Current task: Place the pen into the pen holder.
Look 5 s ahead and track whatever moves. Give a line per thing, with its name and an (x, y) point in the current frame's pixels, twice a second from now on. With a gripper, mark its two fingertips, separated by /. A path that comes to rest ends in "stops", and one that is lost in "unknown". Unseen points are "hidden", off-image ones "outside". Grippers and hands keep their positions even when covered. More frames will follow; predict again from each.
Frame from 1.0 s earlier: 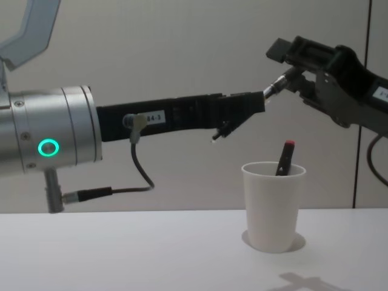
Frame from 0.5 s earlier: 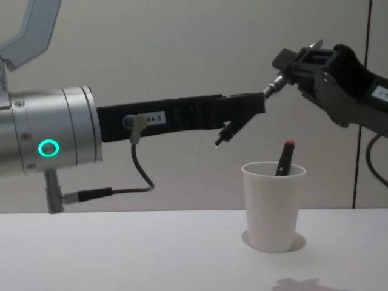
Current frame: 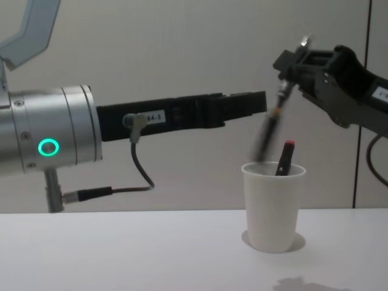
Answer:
black and silver pen: (282, 104) (284, 106) (294, 99) (305, 91) (316, 84) (299, 88) (282, 96) (269, 118) (274, 151) (279, 184) (281, 198)
left gripper: (263, 101)/(250, 101) (278, 101)/(238, 102) (279, 101)/(235, 102) (281, 101)/(233, 102) stops
right gripper: (281, 61)/(286, 72) (281, 61)/(286, 72) (289, 56)/(295, 63) (298, 52)/(304, 55) (307, 47)/(313, 46) (289, 56)/(296, 55) (273, 68)/(280, 67) (259, 92)/(269, 91) (255, 99)/(280, 95) (250, 106)/(291, 100) (259, 102)/(306, 95)

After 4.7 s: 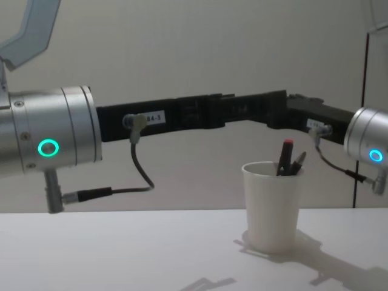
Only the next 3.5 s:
left gripper: (283, 101)/(230, 102) (283, 102)/(230, 103) (282, 102)/(229, 103) (256, 123)/(202, 116) (231, 144)/(176, 129) (204, 150)/(147, 131) (193, 150)/(135, 130) (192, 150)/(135, 129)
right gripper: (249, 109)/(295, 102) (267, 97)/(313, 91) (285, 85)/(330, 81) (301, 112)/(350, 105) (318, 138)/(370, 130) (336, 161)/(387, 152) stops

